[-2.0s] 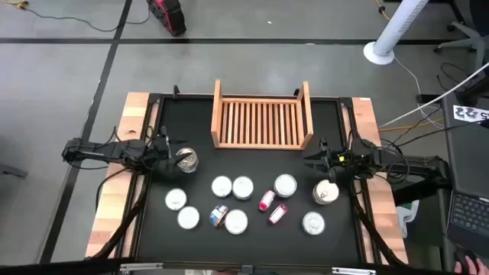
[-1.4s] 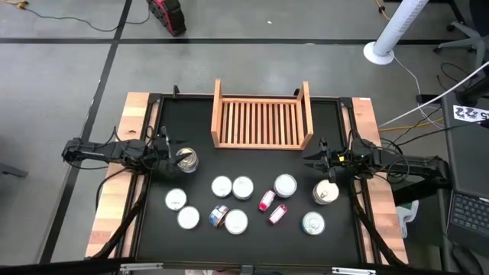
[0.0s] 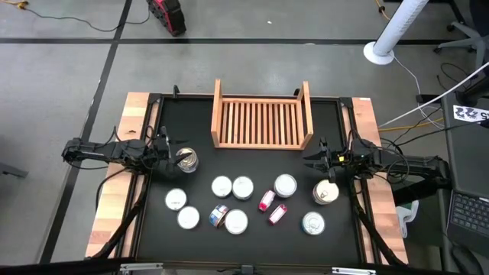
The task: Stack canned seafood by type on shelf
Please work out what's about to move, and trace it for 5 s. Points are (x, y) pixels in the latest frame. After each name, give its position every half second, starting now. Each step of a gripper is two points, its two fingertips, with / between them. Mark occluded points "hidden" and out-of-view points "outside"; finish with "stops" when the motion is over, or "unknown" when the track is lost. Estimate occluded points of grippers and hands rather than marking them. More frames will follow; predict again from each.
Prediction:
red seafood can: (277, 214) (277, 214) (277, 214) (277, 214) (277, 214) (277, 214) (277, 214) (277, 214) (277, 215) (272, 213) (262, 182)
right gripper: (303, 158)/(304, 164) (303, 153)/(303, 159) (307, 154)/(314, 168) (302, 164)/(315, 180) (290, 182)/(305, 197) (280, 202)/(292, 216) (274, 205)/(286, 218) (274, 208)/(284, 218) (274, 210)/(282, 217) (270, 208)/(278, 215) (262, 176)/(270, 184)

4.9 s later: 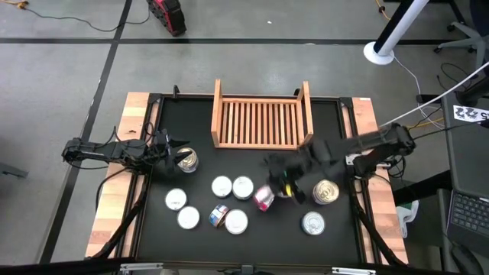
red seafood can: (264, 196) (254, 129) (245, 109) (239, 108) stops
right gripper: (264, 189)/(272, 196) (257, 124)/(261, 133) (250, 106)/(252, 111) (244, 104)/(244, 109) (243, 104)/(243, 109) (242, 103)/(242, 108) (242, 103)/(242, 108) (243, 100)/(242, 106) (244, 99)/(243, 104) (249, 106)/(250, 109) (261, 153)/(279, 153)

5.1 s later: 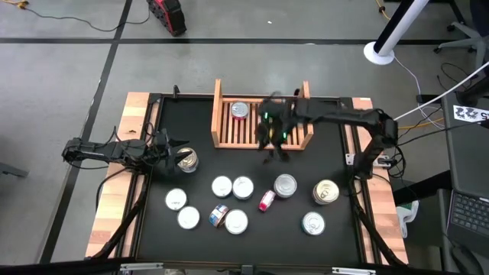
red seafood can: (267, 200) (267, 200) (267, 200) (267, 200) (267, 200) (267, 200) (259, 188) (251, 176) (246, 159) (243, 138) (241, 117)
right gripper: (264, 163)/(284, 161) (263, 174)/(281, 176) (263, 185)/(277, 190) (262, 194)/(274, 202) (263, 195)/(274, 201) (264, 195)/(273, 200) (256, 182)/(265, 188) (249, 169)/(258, 177) (246, 152)/(254, 160) (245, 132)/(253, 140) (244, 112)/(252, 120)

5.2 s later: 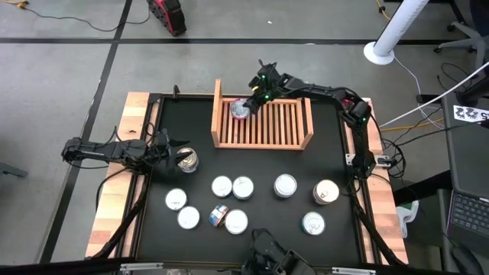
left gripper: (190, 141)/(193, 153) (190, 141)/(193, 153) (190, 141)/(193, 153) (190, 141)/(193, 153) (190, 141)/(193, 153) (191, 141)/(193, 153) (193, 141)/(194, 153) (201, 146)/(201, 159) (213, 170)/(209, 186) (219, 198)/(208, 217) (222, 205)/(210, 225)
right gripper: (244, 104)/(251, 112) (243, 102)/(251, 110) (242, 103)/(250, 110) (241, 103)/(249, 111) (240, 103)/(249, 111) (240, 103)/(250, 113) (240, 100)/(254, 110) (250, 98)/(267, 108) (267, 116)/(285, 126) (274, 147)/(293, 156) (276, 162)/(295, 172)

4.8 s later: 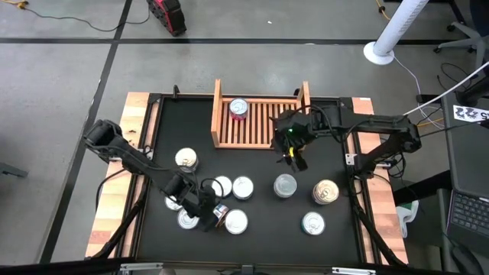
blue-labelled tuna can: (219, 215) (219, 215) (219, 215) (220, 213) (223, 211) (223, 209) (226, 202) (232, 191) (239, 180) (255, 151) (264, 140)
left gripper: (222, 204)/(210, 225) (223, 205)/(210, 225) (224, 205)/(212, 225) (226, 204)/(214, 224) (228, 203)/(217, 222) (228, 201)/(219, 220) (231, 194)/(223, 212) (236, 183)/(230, 200) (242, 173)/(236, 188) (255, 145)/(251, 157) (264, 134)/(262, 147)
right gripper: (276, 162)/(295, 172) (276, 162)/(295, 172) (276, 163)/(296, 173) (278, 163)/(297, 173) (279, 163)/(297, 173) (279, 163)/(298, 173) (280, 163)/(298, 174) (282, 165)/(300, 175) (283, 167)/(301, 176) (276, 156)/(289, 164) (279, 131)/(278, 146)

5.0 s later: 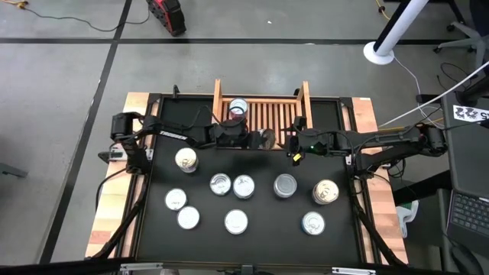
blue-labelled tuna can: (265, 140) (265, 138) (261, 132) (257, 131) (253, 132) (250, 133) (250, 135) (249, 137) (249, 137) (247, 137) (244, 137)
left gripper: (265, 134)/(263, 146) (265, 134)/(264, 143) (262, 126)/(262, 137) (259, 126)/(259, 137) (256, 126)/(256, 139) (254, 126)/(253, 140) (254, 127)/(251, 142) (254, 128)/(249, 145) (254, 129)/(247, 146) stops

